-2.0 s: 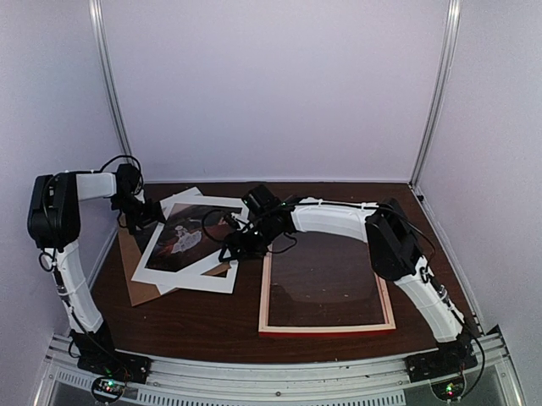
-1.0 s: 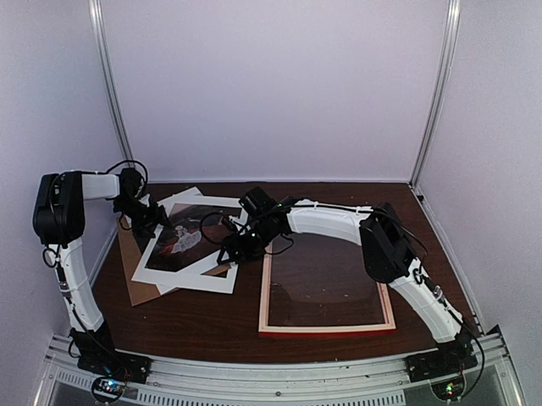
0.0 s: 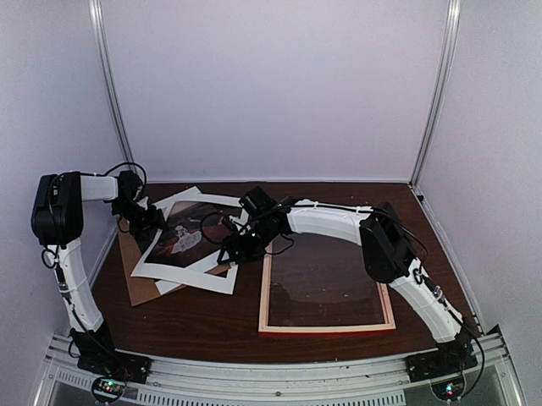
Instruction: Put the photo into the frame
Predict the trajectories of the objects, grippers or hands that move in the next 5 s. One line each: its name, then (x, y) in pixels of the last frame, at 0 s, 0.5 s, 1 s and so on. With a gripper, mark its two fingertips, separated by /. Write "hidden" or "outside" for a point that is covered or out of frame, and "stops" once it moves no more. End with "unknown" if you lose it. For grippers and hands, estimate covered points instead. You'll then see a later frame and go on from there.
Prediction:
white mat border: (196, 239) (197, 237) (199, 236) (199, 238) (201, 238) (203, 234) (212, 225) (224, 216) (234, 214) (241, 217) (246, 221)
robot's left gripper: (154, 239)/(169, 230) (160, 239)/(172, 232) (166, 242)/(174, 240) (162, 242)/(165, 242) (160, 241)/(161, 241) (159, 238)/(159, 238) (167, 228)/(167, 228) (183, 221)/(183, 221) (195, 225)/(195, 225) (200, 229)/(201, 229) (201, 229)/(202, 229)
robot's right gripper: (220, 263)/(237, 262) (220, 263)/(237, 262) (220, 263)/(237, 262) (220, 263)/(237, 263) (220, 262)/(238, 262) (221, 247)/(240, 248) (238, 227)/(257, 228) (271, 221)/(291, 223) (278, 216)/(297, 222) (287, 216)/(303, 225) (297, 209)/(314, 218)

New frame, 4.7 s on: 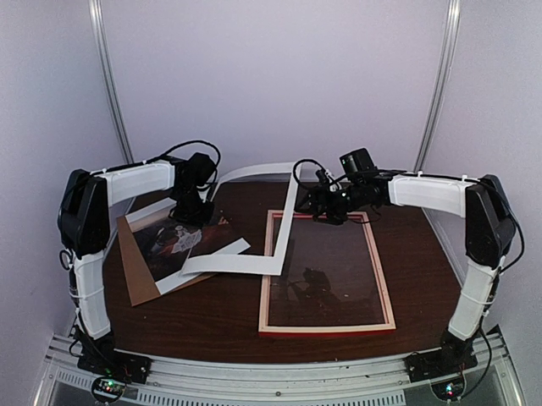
white mat border: (245, 219) (248, 223) (251, 226) (252, 228) (273, 242) (304, 260) (313, 261) (316, 257) (319, 254) (326, 262) (326, 263)
robot's left gripper: (201, 227)/(201, 228) (203, 229)/(204, 229) (205, 228)/(206, 228) (206, 228)/(207, 228) (212, 231)/(224, 234) (217, 227)/(235, 231) stops
robot's right gripper: (296, 210)/(312, 219) (296, 206)/(313, 216) (293, 216)/(306, 226) (291, 216)/(294, 219) (305, 227)/(305, 227) (347, 244)/(347, 244) (369, 250)/(369, 250) (357, 231)/(358, 231) (362, 234)/(362, 234) (371, 249)/(371, 249) (369, 248)/(369, 248)

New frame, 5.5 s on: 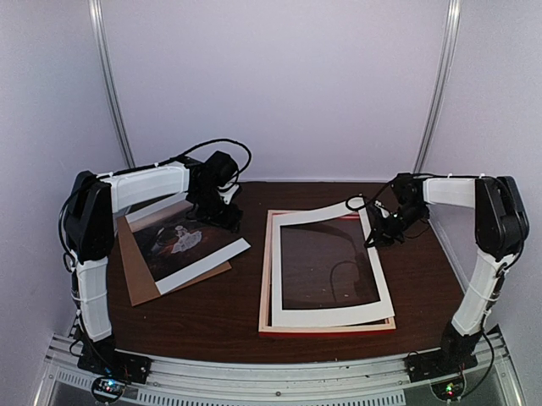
robot's left gripper: (216, 224)/(238, 232) (216, 224)/(238, 232) (216, 224)/(238, 232) (215, 226)/(237, 233) (214, 225)/(236, 233) (210, 226)/(233, 235) (196, 222)/(222, 232) (155, 231)/(182, 230) (145, 258)/(172, 252) (145, 263)/(172, 256) (145, 265)/(172, 258)
robot's right gripper: (366, 246)/(366, 246) (365, 246)/(365, 247) (368, 246)/(368, 247) (365, 248)/(365, 248) (359, 249)/(365, 251) (361, 251)/(374, 255) (366, 241)/(382, 243) (299, 217)/(315, 217) (244, 234)/(259, 235) (236, 239)/(251, 240) (235, 242)/(249, 242)

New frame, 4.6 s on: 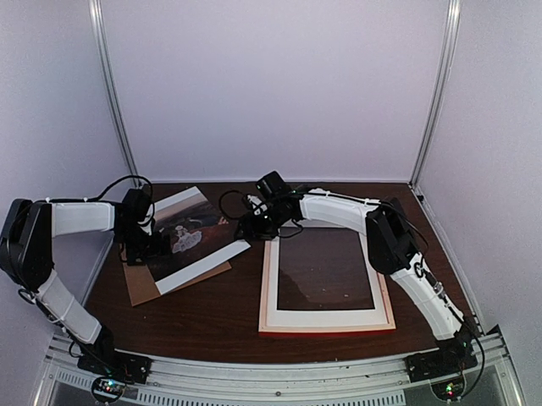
photo print with white back: (184, 238) (184, 238) (181, 238) (180, 237) (189, 230) (203, 224) (208, 223) (211, 220) (212, 216) (234, 187) (274, 170)
robot's left gripper: (145, 263)/(172, 256) (146, 265)/(172, 258) (148, 267)/(174, 260) (150, 267)/(175, 260) (170, 244)/(199, 250) (208, 224)/(235, 244) (216, 219)/(236, 236) (224, 223)/(232, 230) (228, 221)/(228, 222) (235, 184)/(236, 184) (262, 132)/(263, 132)
robot's right gripper: (236, 238)/(250, 239) (235, 242)/(249, 242) (234, 244)/(243, 246) (237, 247)/(238, 248) (238, 230)/(238, 230) (245, 209)/(245, 209) (250, 209)/(250, 209) (252, 209)/(253, 209) (258, 201)/(266, 214) (301, 171)/(310, 188) (342, 176)/(354, 192)

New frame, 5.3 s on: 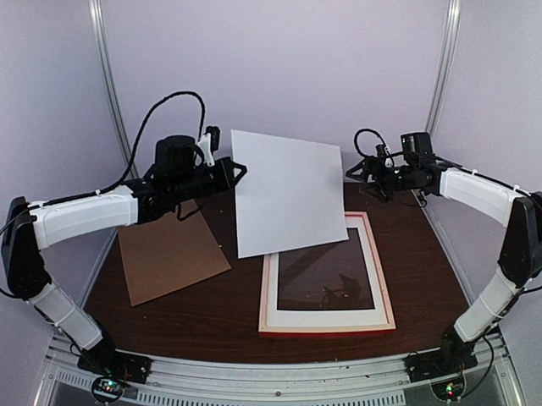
photo print with white back: (289, 194) (264, 223) (255, 225) (252, 229) (247, 234) (252, 238) (256, 242) (272, 247) (295, 258) (319, 268) (325, 263)
robot's left gripper: (244, 168)/(244, 168) (216, 208)/(216, 208) (207, 211)/(207, 210) (203, 219)/(204, 219) (199, 228)/(199, 228) (199, 238)/(199, 238) (202, 245)/(202, 245) (204, 258)/(212, 246) (198, 263)/(216, 248) (205, 255)/(228, 244) (207, 254)/(231, 246)
robot's right gripper: (346, 174)/(359, 190) (307, 220)/(322, 233) (286, 240)/(301, 254) (266, 255)/(279, 271) (259, 259)/(269, 273) (270, 252)/(276, 262) (283, 245)/(287, 250) (298, 240)/(298, 241) (332, 242)/(332, 242) (358, 252)/(358, 252) (358, 246)/(358, 246)

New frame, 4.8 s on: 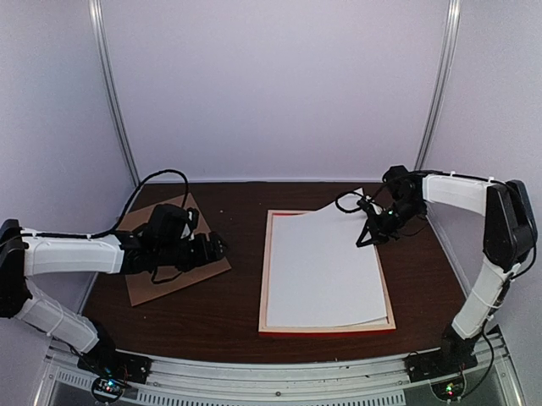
robot's left gripper: (206, 256)/(229, 247) (209, 259)/(233, 250) (211, 258)/(235, 251) (211, 256)/(236, 249) (211, 256)/(237, 248) (208, 256)/(234, 249) (196, 252)/(225, 247) (165, 234)/(196, 230) (139, 242)/(166, 231) (129, 254)/(153, 239) (114, 267)/(135, 247)
robot's right gripper: (358, 245)/(359, 245) (357, 244)/(357, 244) (354, 243)/(355, 243) (353, 246)/(354, 247) (351, 248)/(357, 250) (351, 247)/(361, 250) (354, 246)/(367, 248) (364, 238)/(380, 238) (337, 226)/(353, 224) (265, 237)/(282, 233) (221, 246)/(238, 245)

